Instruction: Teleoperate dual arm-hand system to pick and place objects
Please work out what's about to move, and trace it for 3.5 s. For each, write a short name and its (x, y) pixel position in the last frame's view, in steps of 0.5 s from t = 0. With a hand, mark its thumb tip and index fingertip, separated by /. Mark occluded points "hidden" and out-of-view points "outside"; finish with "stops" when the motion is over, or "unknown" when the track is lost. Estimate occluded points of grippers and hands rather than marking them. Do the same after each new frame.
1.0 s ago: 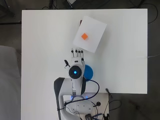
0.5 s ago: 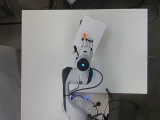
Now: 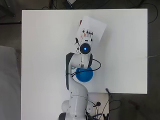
orange cube: (84, 37) (85, 37) (87, 41) (87, 41) (87, 44) (89, 58) (87, 66) (83, 73)
five-fingered robot hand: (76, 38)/(84, 29) (82, 38)/(84, 31) (80, 41)/(87, 34) (84, 43)/(89, 36) (85, 46)/(89, 40) (88, 61)/(92, 55) (86, 68)/(90, 63) (81, 66)/(93, 56)

